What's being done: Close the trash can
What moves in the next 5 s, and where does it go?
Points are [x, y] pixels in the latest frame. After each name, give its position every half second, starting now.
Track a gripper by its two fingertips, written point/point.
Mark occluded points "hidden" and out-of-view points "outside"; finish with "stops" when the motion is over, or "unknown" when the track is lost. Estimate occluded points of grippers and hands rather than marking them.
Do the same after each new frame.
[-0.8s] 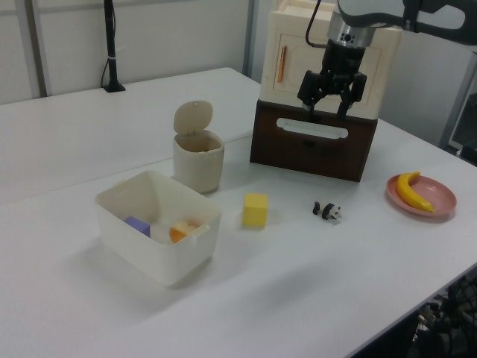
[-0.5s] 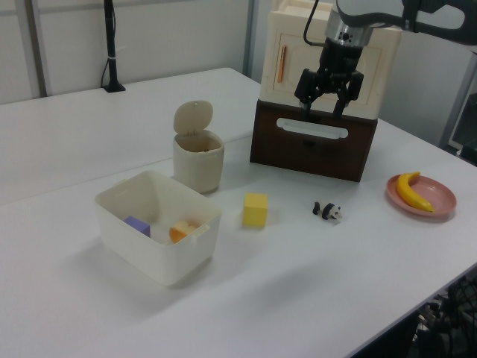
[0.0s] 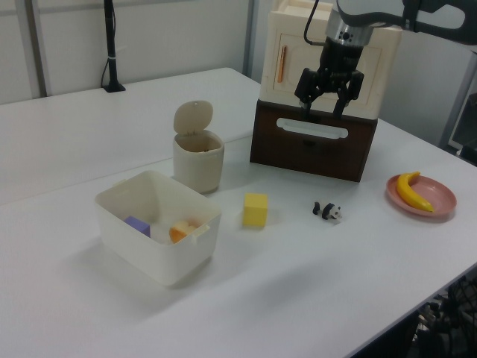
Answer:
gripper: [334, 117]/[303, 118] [333, 118]/[304, 118] [316, 119]/[312, 119] [294, 105]/[293, 105] [253, 78]/[253, 78] [225, 66]/[225, 66] [220, 63]/[219, 63] [211, 75]/[210, 75] [209, 84]/[209, 84] [208, 87]/[207, 87] [204, 90]/[204, 90]

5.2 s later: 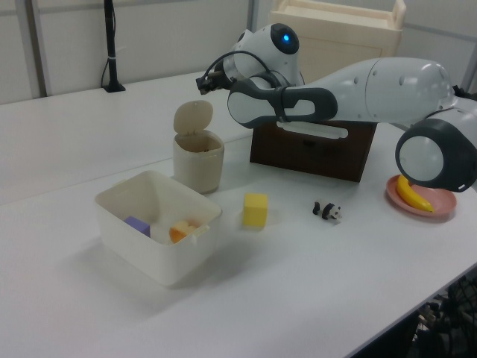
cream trash can lid: [193, 118] [193, 118] [194, 119] [194, 119] [195, 122] [196, 127] [198, 137] stops
gripper: [202, 91]/[202, 91] [197, 93]/[197, 93] [197, 99]/[196, 99] [197, 100]/[197, 100] [198, 107]/[197, 107] [201, 116]/[201, 117] [204, 133]/[204, 133] [205, 141]/[205, 141] [216, 115]/[215, 116] [280, 127]/[257, 138] [323, 125]/[291, 136]

